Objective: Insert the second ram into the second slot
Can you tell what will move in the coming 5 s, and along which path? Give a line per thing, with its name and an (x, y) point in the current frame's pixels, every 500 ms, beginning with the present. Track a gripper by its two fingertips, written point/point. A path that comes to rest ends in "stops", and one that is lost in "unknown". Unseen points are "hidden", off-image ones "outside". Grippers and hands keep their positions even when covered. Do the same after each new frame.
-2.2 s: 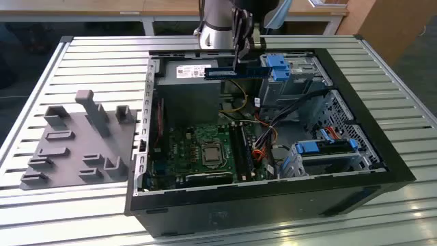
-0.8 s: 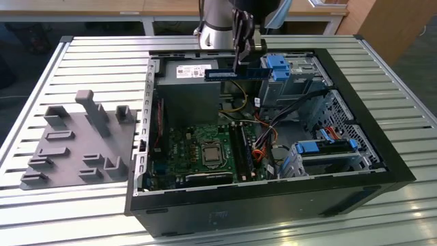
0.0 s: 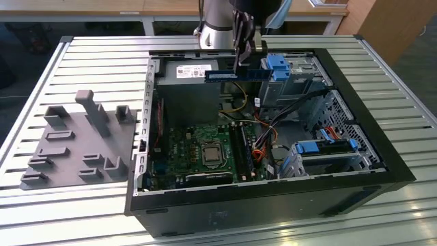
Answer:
blue RAM stick: (238, 76) (239, 76) (239, 77) (239, 77) (240, 78) (240, 79) (240, 80) (241, 81) (241, 82) stops
robot gripper: (241, 75)/(241, 73) (241, 76)/(241, 74) (242, 76)/(242, 74) (242, 77)/(242, 75) (242, 77)/(242, 75) (243, 78)/(243, 76) (243, 79)/(243, 77) (243, 80)/(243, 78) (244, 81)/(244, 79) stops

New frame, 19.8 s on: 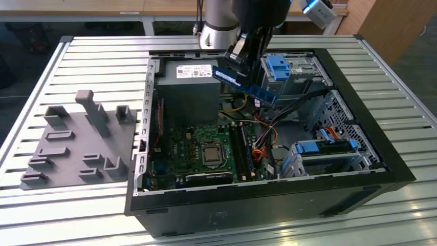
blue RAM stick: (244, 86) (244, 87) (244, 87) (244, 87) (244, 87) (244, 87) (244, 89) (245, 91) (246, 93) stops
robot gripper: (242, 85)/(244, 83) (242, 85)/(245, 83) (242, 85)/(245, 83) (242, 85)/(245, 83) (242, 85)/(245, 83) (243, 86)/(245, 84) (243, 87)/(246, 85) (244, 90)/(247, 88) (244, 91)/(247, 89) stops

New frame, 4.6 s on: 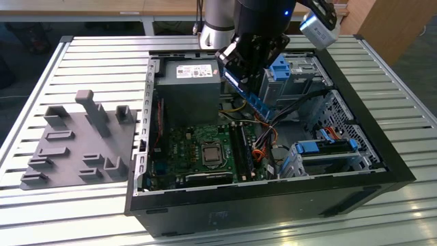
blue RAM stick: (247, 94) (247, 95) (247, 97) (248, 98) (248, 99) (248, 100) (247, 101) stops
robot gripper: (244, 92)/(248, 91) (245, 93)/(248, 92) (245, 95)/(249, 93) (246, 96)/(249, 94) (246, 97)/(249, 95) (246, 97)/(249, 96) (245, 98)/(249, 97) stops

